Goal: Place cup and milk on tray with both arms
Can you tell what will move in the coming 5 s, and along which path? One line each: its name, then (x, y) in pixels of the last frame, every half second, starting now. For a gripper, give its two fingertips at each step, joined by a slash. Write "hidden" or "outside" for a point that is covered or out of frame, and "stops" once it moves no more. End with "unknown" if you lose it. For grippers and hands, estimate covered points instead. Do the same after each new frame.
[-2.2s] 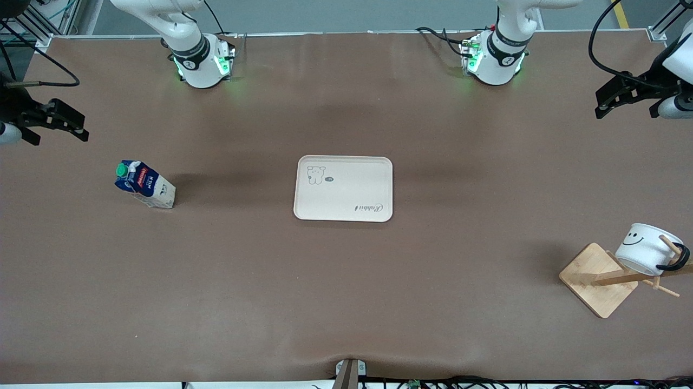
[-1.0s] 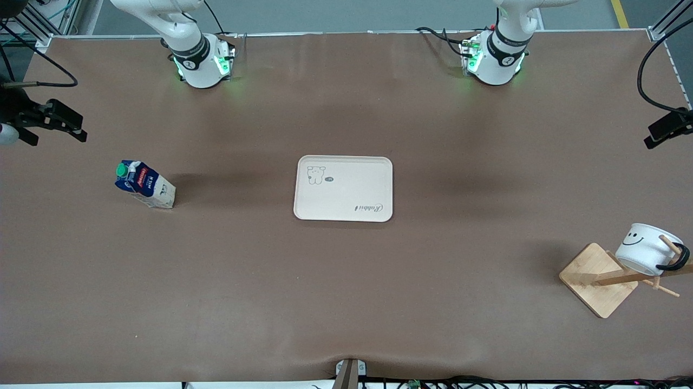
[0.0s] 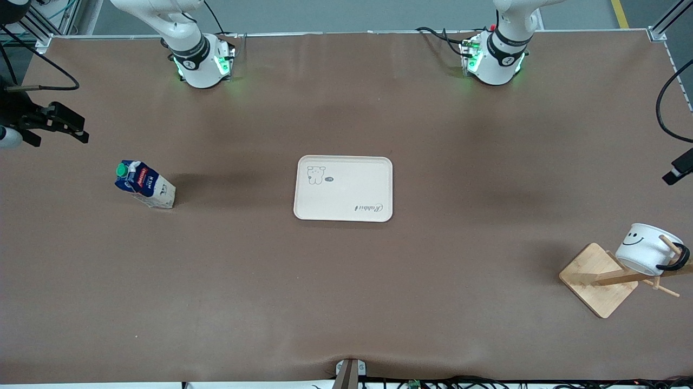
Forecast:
white smiley mug with black handle: (650, 249) (650, 249) (650, 249) (650, 249) (652, 251) (649, 248) (635, 238) (600, 215) (544, 206) (477, 202) (411, 194)
robot's left gripper: (668, 182)/outside (662, 202)/(686, 194) (644, 229)/(667, 221) (640, 240)/(665, 235) (645, 245)/(657, 243) (641, 247)/(644, 246) (615, 238)/(618, 238) (589, 208)/(591, 208) (527, 202)/(530, 202) (463, 198)/(465, 198) (398, 190)/(401, 189)
robot's right gripper: (41, 143)/(86, 139) (32, 146)/(78, 143) (35, 152)/(81, 149) (36, 152)/(81, 149) (38, 155)/(83, 151) (60, 170)/(94, 169) (55, 174)/(91, 172) (75, 172)/(108, 172) (96, 171)/(127, 172) (111, 172)/(141, 173) (110, 173)/(140, 173)

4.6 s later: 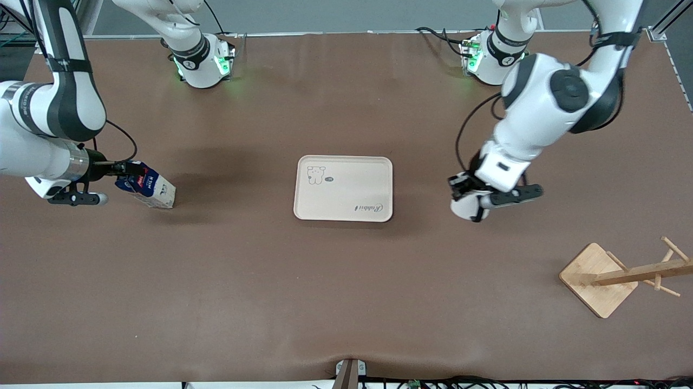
blue and white milk carton: (146, 185) (146, 185) (139, 176) (133, 168) (138, 168) (156, 174) (198, 182) (240, 182) (279, 178) (308, 178) (316, 175)
white smiley mug with black handle: (470, 202) (405, 193) (391, 186) (376, 179) stops
robot's left gripper: (455, 197)/(458, 197) (393, 189)/(396, 188) (366, 186)/(368, 185) (357, 185)/(359, 184) (353, 181)/(355, 179) (360, 179)/(362, 178) (360, 178)/(362, 177) (353, 187)/(365, 178) (348, 201)/(370, 182) (406, 208)/(433, 188) (496, 199)/(528, 182)
robot's right gripper: (111, 171)/(141, 172) (111, 174)/(140, 174) (124, 167)/(140, 167) (104, 156)/(122, 156) (96, 155)/(116, 153) (127, 161)/(148, 156) (178, 168)/(198, 164) (210, 170)/(230, 167) (257, 167)/(275, 165) (290, 170)/(308, 167) (303, 170)/(319, 167)

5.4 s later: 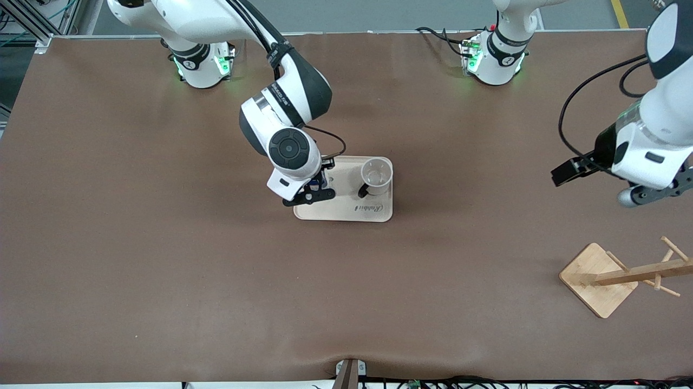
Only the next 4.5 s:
robot's left gripper: (557, 181)/(596, 167) (603, 165)/(648, 154) (630, 137)/(682, 127) (630, 119)/(681, 114) (618, 115)/(668, 111) (602, 113)/(651, 108) (589, 112)/(637, 108) stops
robot's right gripper: (302, 171)/(318, 168) (303, 169)/(319, 168) (295, 173)/(324, 170) (294, 174)/(326, 171) (290, 174)/(324, 171) (201, 179)/(241, 184) (98, 155)/(142, 160) (47, 161)/(91, 161) (33, 153)/(77, 151) (44, 142)/(87, 139)

